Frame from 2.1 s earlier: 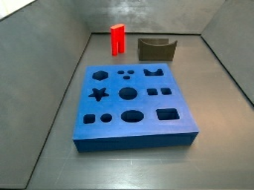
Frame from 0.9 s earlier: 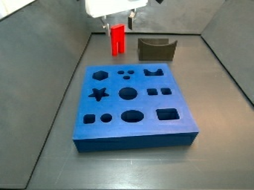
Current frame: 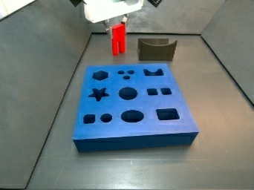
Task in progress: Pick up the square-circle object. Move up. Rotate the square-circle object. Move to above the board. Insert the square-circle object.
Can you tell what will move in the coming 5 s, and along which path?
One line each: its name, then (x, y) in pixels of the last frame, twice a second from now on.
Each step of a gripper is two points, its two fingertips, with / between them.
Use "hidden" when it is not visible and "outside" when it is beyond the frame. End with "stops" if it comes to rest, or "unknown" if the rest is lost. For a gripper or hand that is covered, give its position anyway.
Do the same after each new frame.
red two-legged square-circle peg: (119, 39) (119, 38) (117, 36) (116, 25) (114, 12) (112, 0) (110, 0) stops
gripper: (122, 34)/(114, 37) (123, 34)/(115, 37) (121, 33)/(113, 36) (121, 20)/(112, 22) (119, 5)/(109, 7) outside outside outside outside outside outside

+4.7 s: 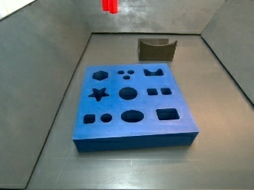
red two-legged square-circle peg: (109, 0) (109, 0) (109, 0) (109, 0) (109, 0) (109, 0) (110, 0) (109, 0) (109, 8) (110, 23) (111, 40)
gripper: outside outside outside outside outside outside outside outside (104, 2)/(116, 2) (105, 22)/(117, 23) (106, 38)/(117, 38)

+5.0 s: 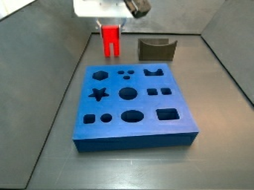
gripper: (106, 38)/(117, 38) (107, 40)/(118, 40) (100, 32)/(125, 32) (98, 20)/(124, 19) (98, 22)/(123, 18) (101, 23)/(121, 17) (104, 24)/(117, 16) (108, 24)/(113, 16) (113, 24)/(109, 16) (118, 24)/(105, 16) (121, 23)/(102, 17)

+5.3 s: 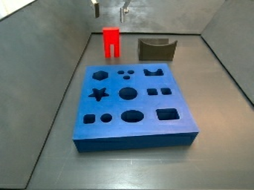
red two-legged square-circle peg: (112, 41) (112, 41) (112, 41) (111, 38) (110, 32) (110, 20) (109, 6) hidden hidden hidden hidden
gripper: (123, 22)/(100, 18) (124, 20)/(98, 20) (123, 25)/(98, 25) (123, 41)/(99, 40) (117, 36)/(106, 36) (117, 17)/(105, 17) outside outside outside outside outside

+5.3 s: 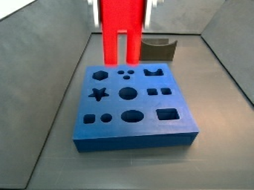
red two-legged square-circle peg: (122, 24) (121, 63) (117, 68) (106, 72) (108, 74) (117, 74) (117, 75) (113, 78) (108, 81) (102, 84) (98, 87)
gripper: (138, 25)/(111, 24) (137, 67)/(111, 67) (132, 70)/(108, 72) (121, 72)/(98, 73) (119, 78)/(96, 78) (130, 79)/(107, 78) (131, 79)/(109, 79) (127, 85)/(104, 85) (120, 86)/(98, 85) (113, 90)/(91, 89) (111, 92)/(89, 90)

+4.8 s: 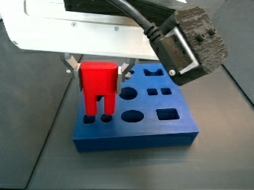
red two-legged square-circle peg: (99, 86) (98, 90) (100, 91) (104, 90) (103, 91) (101, 93) (100, 94) (100, 94) (100, 93) (102, 95) (97, 94)
gripper: (113, 90)/(90, 89) (110, 96)/(88, 94) (113, 95)/(91, 94) (118, 94)/(96, 92) (116, 95)/(94, 93) (113, 98)/(91, 97) (113, 99)/(91, 97) (113, 98)/(91, 96) (112, 98)/(90, 96) (115, 99)/(93, 97) (106, 99)/(85, 98)

